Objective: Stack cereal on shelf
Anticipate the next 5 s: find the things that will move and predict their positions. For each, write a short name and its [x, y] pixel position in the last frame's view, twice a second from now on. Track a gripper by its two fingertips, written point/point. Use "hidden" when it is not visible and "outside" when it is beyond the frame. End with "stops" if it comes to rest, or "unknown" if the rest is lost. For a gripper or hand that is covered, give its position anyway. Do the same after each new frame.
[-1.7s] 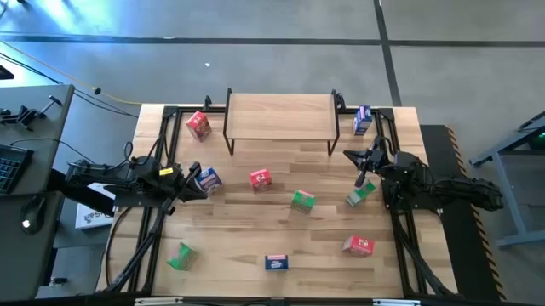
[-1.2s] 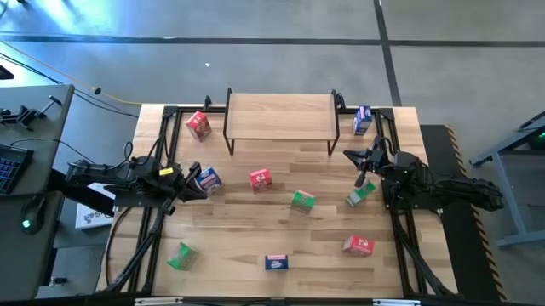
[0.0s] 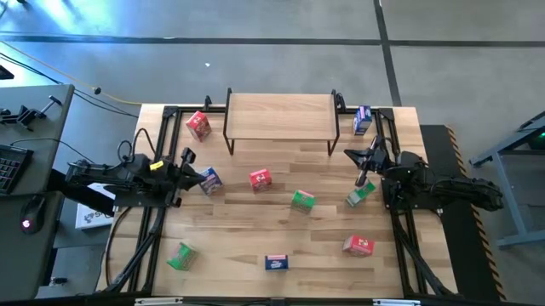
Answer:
green cereal box: [302, 201] [302, 201] [302, 201] [302, 201] [302, 201] [302, 201] [302, 203] [300, 204] [294, 173] [307, 115] [318, 91]
robot's left gripper: [206, 179]/[206, 179] [204, 172]/[204, 172] [210, 174]/[210, 174] [216, 169]/[216, 169] stops
robot's right gripper: [344, 151]/[344, 151] [345, 157]/[345, 157] [337, 154]/[337, 154] [307, 165]/[307, 165] [298, 201]/[303, 188] [300, 205]/[307, 190] [303, 208]/[308, 197] [302, 209]/[305, 200] [296, 182]/[299, 173] [309, 115]/[311, 104] [321, 92]/[323, 82]

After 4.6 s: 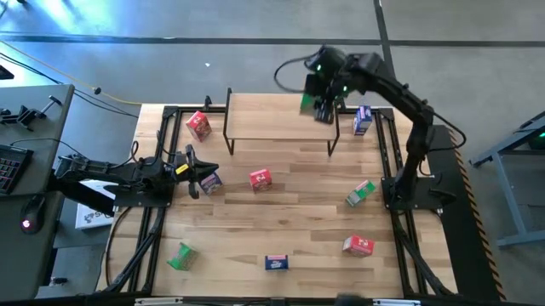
green cereal box: [311, 103] [319, 88] stops
robot's right gripper: [314, 106]/[316, 95] [322, 90]/[323, 81] [320, 91]/[321, 82] [319, 91]/[321, 82] [318, 93]/[321, 83] [319, 90]/[322, 78] [325, 83]/[330, 71] [334, 104]/[336, 100] [322, 112]/[323, 110] [321, 103]/[322, 102] [324, 96]/[325, 95]

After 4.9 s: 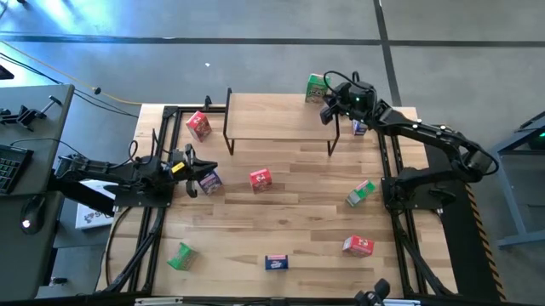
robot's left gripper: [218, 165]/[218, 165] [217, 164]/[217, 165] [215, 161]/[215, 161] [229, 168]/[230, 173] [208, 175]/[212, 185] [196, 174]/[204, 187] [196, 169]/[204, 182] [199, 172]/[206, 185] [200, 170]/[207, 184] [207, 194]/[209, 202] [238, 200]/[238, 201]
robot's right gripper: [323, 96]/[324, 96] [324, 96]/[324, 95] [320, 118]/[320, 118] [319, 143]/[320, 139] [316, 150]/[320, 139] [316, 151]/[320, 140] [316, 151]/[319, 140] [316, 152]/[319, 141] [316, 152]/[319, 141] [315, 157]/[317, 149] [296, 176]/[296, 166]

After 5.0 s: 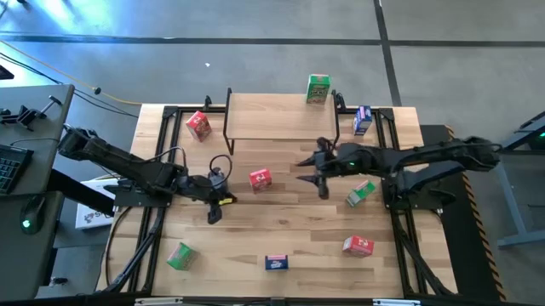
red cereal box: [261, 179] [261, 179] [261, 179] hidden hidden hidden [292, 167] stops
robot's left gripper: [238, 200]/[238, 201] [233, 199]/[233, 201] [208, 207]/[208, 208] [204, 203]/[204, 203] [203, 203]/[203, 203] [202, 205]/[202, 205] [207, 203]/[207, 203] [216, 204]/[216, 204] [219, 203]/[220, 203] [221, 201]/[221, 201] [223, 197]/[223, 197]
robot's right gripper: [296, 176]/[296, 166] [277, 178]/[276, 164] [257, 187]/[257, 185] [241, 187]/[241, 186] [252, 178]/[252, 177] [263, 176]/[263, 176] [243, 188]/[243, 188] [236, 190]/[236, 190] stops

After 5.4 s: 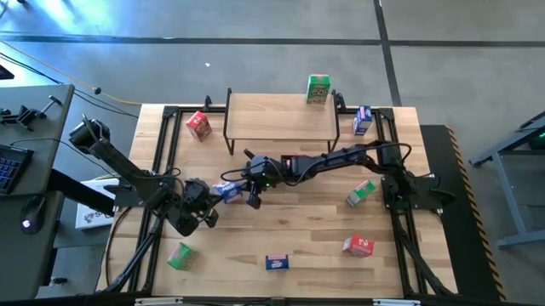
blue cereal box: [227, 191] [230, 190] [233, 191] [235, 191] [238, 190] [241, 189] [241, 189] [241, 189] [241, 189] [241, 189] [247, 174]
robot's left gripper: [224, 197]/[224, 197] [225, 193]/[225, 193] [223, 187]/[224, 188] [223, 186]/[223, 186] [225, 188]/[226, 189] [222, 185]/[223, 186] [222, 185]/[222, 185] stops
robot's right gripper: [239, 190]/[239, 190] [240, 189]/[240, 189] [242, 188]/[242, 188] [243, 188]/[243, 188] [246, 184]/[248, 178] [249, 185]/[248, 171] [242, 191]/[241, 175] [238, 195]/[237, 179] [239, 196]/[238, 181] [242, 193]/[242, 182] [242, 190]/[241, 180]

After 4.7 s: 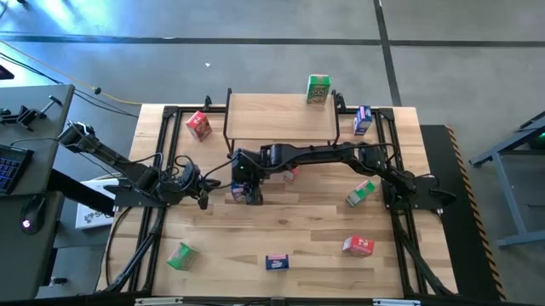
blue cereal box: [242, 189] [250, 165] [266, 131] [286, 96] [287, 94] stops
robot's right gripper: [243, 194]/[242, 184] [242, 183]/[241, 173] [271, 126]/[271, 115] [285, 99]/[286, 90] [287, 96]/[288, 86] [286, 90]/[288, 78] [294, 102]/[295, 95] [288, 123]/[288, 123] [288, 117]/[288, 117] [288, 112]/[288, 112] [289, 108]/[289, 108]

